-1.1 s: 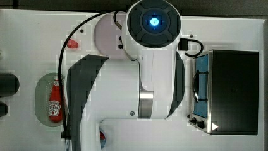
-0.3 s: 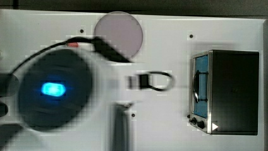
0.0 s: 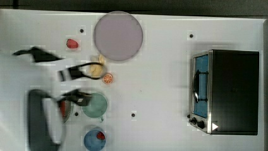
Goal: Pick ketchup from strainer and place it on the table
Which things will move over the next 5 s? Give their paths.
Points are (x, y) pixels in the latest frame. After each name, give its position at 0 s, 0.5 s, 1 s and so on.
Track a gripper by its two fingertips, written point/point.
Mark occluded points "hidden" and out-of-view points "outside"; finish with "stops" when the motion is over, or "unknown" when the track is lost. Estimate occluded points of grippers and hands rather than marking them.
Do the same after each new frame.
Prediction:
red ketchup bottle: (57, 101) (57, 101) (57, 101) (57, 101) (57, 101) (56, 100) (49, 96) (34, 92) (43, 77) (92, 55) (133, 56)
gripper: (82, 96)/(56, 85) (40, 105)/(14, 103) (44, 103)/(20, 103) (57, 112)/(37, 111) (62, 111)/(43, 112) (62, 107)/(49, 106) (56, 108)/(42, 106) (34, 104)/(18, 99) (38, 95)/(20, 90) (98, 64)/(83, 56) (154, 68)/(143, 57)

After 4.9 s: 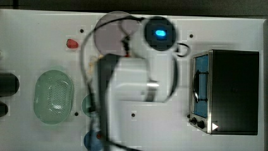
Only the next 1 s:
red ketchup bottle: (133, 56) hidden (136, 88)
gripper: (144, 64)/(132, 52) (156, 87)/(146, 75) (145, 89)/(135, 80)

